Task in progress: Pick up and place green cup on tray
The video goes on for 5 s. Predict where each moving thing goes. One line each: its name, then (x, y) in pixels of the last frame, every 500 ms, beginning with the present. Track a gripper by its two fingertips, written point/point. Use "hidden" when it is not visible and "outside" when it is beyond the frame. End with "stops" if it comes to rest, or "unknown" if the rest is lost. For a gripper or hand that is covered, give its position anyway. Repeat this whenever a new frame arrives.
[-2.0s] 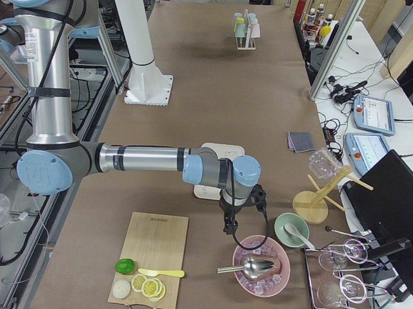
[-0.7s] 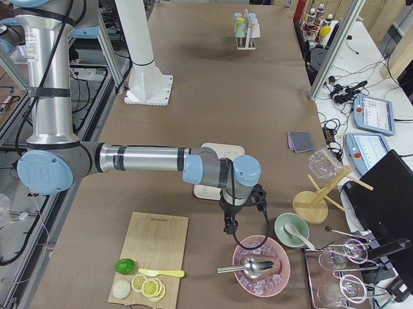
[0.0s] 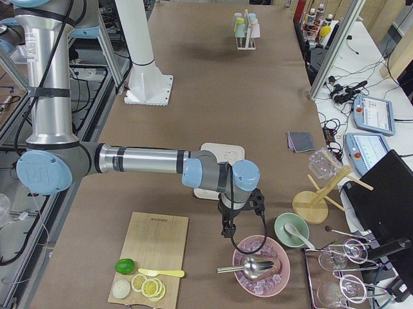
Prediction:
cream rectangular tray: (219, 172) (219, 172) (219, 172) (219, 172) (219, 172) (219, 172) (219, 172) (219, 172) (220, 171) (222, 166) (227, 130)
robot's left gripper: outside/(227, 0) outside outside outside/(235, 3) (239, 6)/(230, 13) (241, 15)/(230, 22) (239, 23)/(227, 29) (239, 29)/(227, 32) (241, 33)/(229, 34) (240, 35)/(228, 35) (241, 36)/(229, 36)
robot's right gripper: (221, 210)/(225, 233) (222, 207)/(227, 229) (229, 201)/(231, 221) (232, 188)/(232, 206) (226, 180)/(224, 197) (217, 186)/(214, 204) (212, 191)/(210, 209) (212, 194)/(210, 208) (211, 198)/(210, 203) (213, 193)/(213, 194) (225, 155)/(225, 156)

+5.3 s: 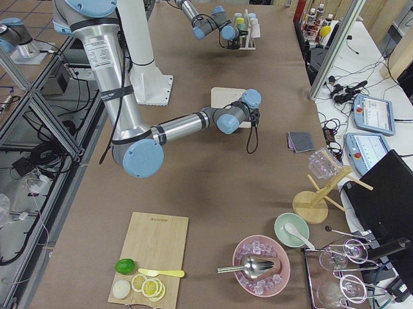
cream rectangular tray: (230, 108) (228, 98) (225, 88) stops
pale green cup: (240, 30) (240, 30) (240, 30) (240, 30) (240, 29) (241, 26) (242, 20) (240, 7) (243, 11) (246, 17) (248, 26)
robot's left gripper: (242, 38)/(230, 37) (242, 38)/(231, 38) (242, 38)/(231, 38) (242, 39)/(230, 39) (241, 39)/(232, 39) (242, 38)/(234, 38) (241, 32)/(233, 32) (241, 20)/(233, 21) (244, 16)/(236, 17) (248, 24)/(239, 27) (253, 30)/(245, 34)
robot's right gripper: (226, 126)/(226, 127) (221, 108)/(221, 109) (221, 104)/(221, 105) (220, 104)/(220, 104) (218, 104)/(218, 106) (227, 111)/(225, 120) (223, 153)/(222, 164) (199, 205)/(200, 219) (208, 216)/(212, 236) (214, 214)/(219, 237) (216, 215)/(217, 238)

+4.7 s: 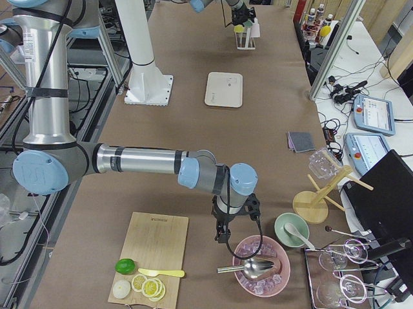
pale green cup: (247, 21) (248, 30) (245, 42) (241, 54) (238, 63) (235, 72) (232, 76) (228, 80) stops
robot's left gripper: (251, 27)/(242, 30) (254, 35)/(245, 40) (252, 46)/(243, 50) (246, 59)/(237, 64) (243, 71)/(233, 74) (239, 78)/(230, 80) (235, 83)/(226, 84) (230, 87)/(221, 88) stops
robot's right gripper: (214, 215)/(218, 238) (220, 216)/(219, 239) (230, 219)/(228, 243) (232, 220)/(231, 244) (232, 220)/(232, 244) (232, 221)/(231, 244) (231, 221)/(231, 244) (231, 220)/(231, 243) (231, 219)/(231, 242) (230, 219)/(229, 242) (227, 218)/(226, 242)

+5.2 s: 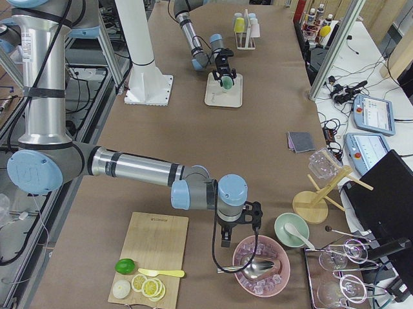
robot's left gripper: (231, 89)/(221, 89) (234, 84)/(221, 85) (234, 81)/(222, 83) (241, 78)/(228, 81) (252, 66)/(241, 73) (262, 47)/(252, 57) (270, 35)/(260, 46) (270, 25)/(261, 34) (264, 11)/(257, 19) (256, 1)/(250, 7) (244, 2)/(240, 7)
robot's right gripper: (227, 218)/(225, 241) (227, 217)/(225, 241) (227, 215)/(225, 239) (228, 212)/(227, 236) (228, 212)/(227, 236) (226, 213)/(227, 236) (226, 212)/(228, 235) (226, 210)/(229, 233) (227, 208)/(231, 230) (229, 203)/(233, 225) (227, 190)/(230, 211)

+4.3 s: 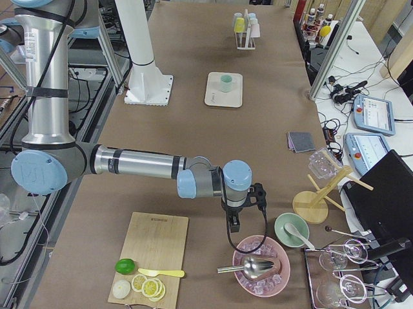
robot's left gripper: (259, 4)/(252, 11) (249, 2)/(244, 7) outside/(234, 3) outside stops
robot's right gripper: (229, 205)/(233, 227) (228, 196)/(232, 218) (225, 186)/(229, 207) (223, 193)/(228, 214) (223, 196)/(227, 218) stops

